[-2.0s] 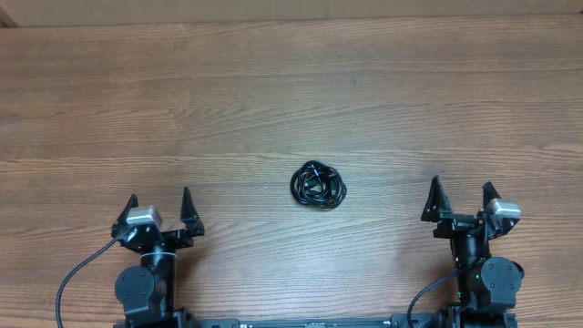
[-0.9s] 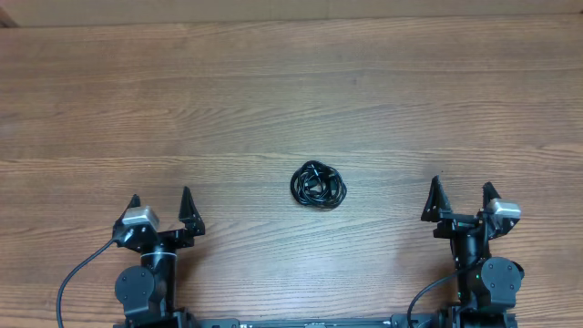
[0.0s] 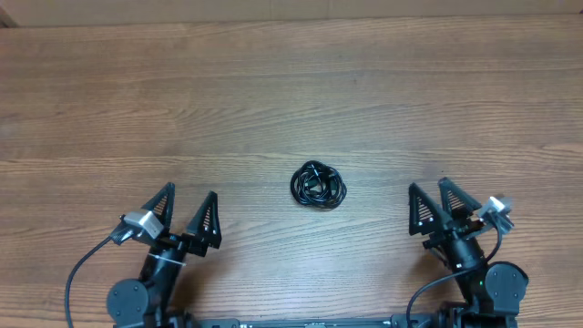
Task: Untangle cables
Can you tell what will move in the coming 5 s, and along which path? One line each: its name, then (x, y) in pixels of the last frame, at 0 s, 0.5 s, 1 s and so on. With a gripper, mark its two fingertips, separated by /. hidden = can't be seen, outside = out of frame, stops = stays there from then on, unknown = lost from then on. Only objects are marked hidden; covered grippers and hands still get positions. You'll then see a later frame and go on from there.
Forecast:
coiled black cable: (318, 185) (318, 185) (318, 185) (318, 185) (318, 185) (318, 185) (318, 185) (318, 185) (315, 184) (308, 181) (301, 178)
robot's left gripper: (173, 184)/(212, 192) (167, 174)/(212, 177) (207, 163)/(240, 173) (254, 170)/(299, 182) (282, 174)/(322, 176) (294, 175)/(319, 175) (290, 178)/(311, 177) (293, 178)/(309, 178) (298, 184)/(308, 184) (305, 174)/(307, 174) (310, 170)/(311, 170)
robot's right gripper: (413, 187)/(441, 180) (423, 179)/(460, 175) (390, 172)/(416, 166) (396, 150)/(426, 166) (394, 149)/(423, 166) (395, 148)/(425, 165) (395, 148)/(426, 165) (397, 148)/(428, 165) stops

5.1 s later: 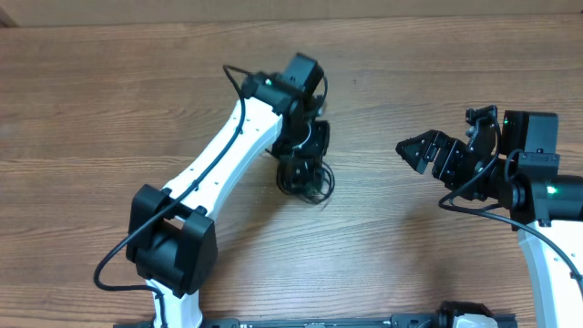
thin black USB cable: (312, 179) (335, 152) (362, 127) (392, 103) (391, 99) (381, 103) (387, 98) (390, 95) (396, 87) (322, 117) (314, 117)
coiled black cable: (300, 178) (297, 165) stops
robot's left gripper: (319, 158)/(319, 158) (343, 137)/(343, 137) (366, 91)/(366, 91) (395, 18)/(395, 18) outside (389, 13)/(389, 13) outside outside outside (306, 39)/(306, 39) (294, 40)/(294, 40)
robot's right gripper: (400, 149)/(433, 167) (400, 149)/(433, 167) (397, 148)/(429, 168) (378, 160)/(404, 160) (374, 159)/(399, 153) (374, 155)/(404, 170) (343, 161)/(372, 171) (341, 163)/(370, 170) (360, 162)/(389, 174) (376, 161)/(401, 175) (345, 158)/(367, 167)

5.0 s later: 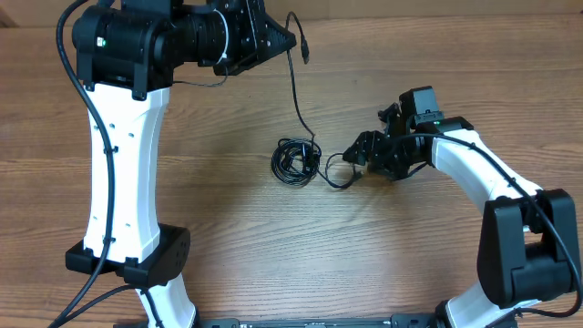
thin black USB cable: (314, 117) (329, 105) (341, 101) (343, 100) (341, 101) (338, 106) (335, 111) (311, 118) (296, 129) (307, 146) (304, 151)
robot's left gripper: (294, 40)/(294, 40) (327, 29)/(327, 29) (353, 31)/(353, 31) (356, 16)/(356, 16) (361, 21)/(361, 21) (360, 23)/(360, 23) (327, 51)/(327, 51) (242, 63)/(242, 63) (173, 68)/(174, 68) (206, 113)/(206, 113) (188, 131)/(212, 126)
robot's right gripper: (345, 158)/(367, 167) (328, 158)/(348, 166) (317, 159)/(336, 169) (312, 161)/(331, 171) (307, 168)/(317, 173) (305, 173)/(312, 177) (336, 167)/(336, 167) (404, 128)/(404, 128) (411, 137)/(411, 137) (406, 139)/(406, 139) (382, 141)/(382, 141)

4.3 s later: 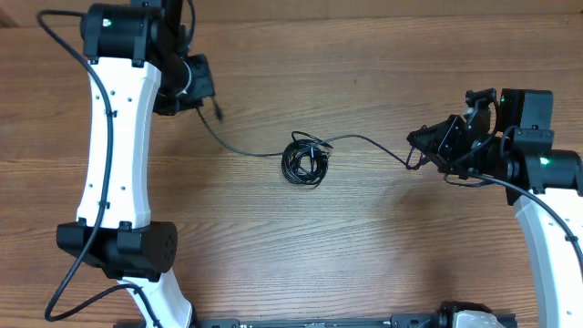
thin black USB cable: (308, 144) (305, 149) (302, 154) (299, 159) (298, 155) (298, 150) (302, 145) (307, 143) (309, 155) (292, 177) (304, 181)
robot's left gripper: (199, 103)/(199, 103) (176, 133)/(198, 128) (258, 128)/(281, 121) (293, 136)/(314, 123) (302, 157)/(329, 130) (312, 140)/(333, 106) (316, 120)/(316, 120) (272, 134)/(272, 133) (277, 128)/(277, 128) (300, 131)/(300, 131) (320, 135)/(320, 135)
robot's right gripper: (411, 138)/(411, 138) (393, 138)/(393, 138) (357, 140)/(357, 140) (370, 110)/(370, 110) (373, 93)/(373, 93) (370, 94)/(370, 94) (372, 98)/(372, 98) (390, 107)/(390, 107) (417, 119)/(418, 119) (385, 113)/(416, 131) (326, 163)/(347, 146)

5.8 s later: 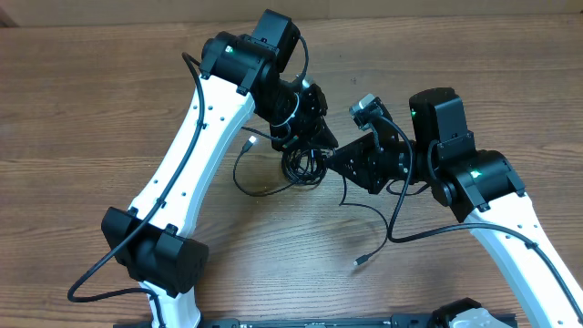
thin black USB cable: (312, 184) (312, 177) (314, 169) (325, 157) (339, 144) (354, 113) (447, 86) (524, 96) (531, 91) (508, 80) (425, 73)
robot's left gripper: (337, 144)/(337, 144) (334, 145)/(337, 143) (318, 143)/(359, 122) (251, 123)/(296, 102) (220, 117)/(270, 98) (219, 117)/(269, 98) (218, 116)/(268, 98) (218, 116)/(268, 98) (218, 116)/(268, 98) (218, 116)/(268, 98) (221, 107)/(270, 86)
robot's right gripper: (328, 162)/(333, 156) (330, 157)/(330, 157) (337, 141)/(337, 141) (351, 130)/(351, 130) (346, 104)/(346, 104) (377, 63)/(377, 63) (485, 16)/(485, 16) outside outside (567, 4)/(567, 4) outside

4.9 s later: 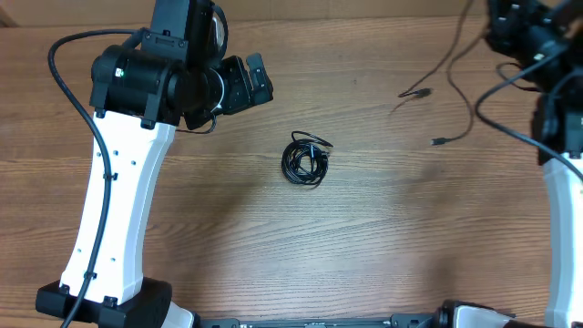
thin black USB cable: (446, 73) (339, 75) (306, 100) (293, 114) (283, 117) (231, 104) (148, 80) (109, 76) (138, 64) (192, 42) (247, 20)
robot's left gripper: (221, 107)/(270, 87) (229, 88)/(261, 49) (265, 86)/(279, 28) (270, 73)/(276, 38) (267, 54)/(267, 54) (205, 41)/(205, 41) (96, 16)/(96, 16) outside outside outside outside
robot's right gripper: outside (350, 20)/(350, 20) (298, 57)/(298, 57) (281, 70)/(281, 70) (279, 74)/(283, 66) (285, 100)/(320, 83) (294, 115)/(331, 101) (296, 122)/(333, 107) (297, 134)/(333, 119) (295, 138)/(330, 125) (296, 140)/(331, 128)

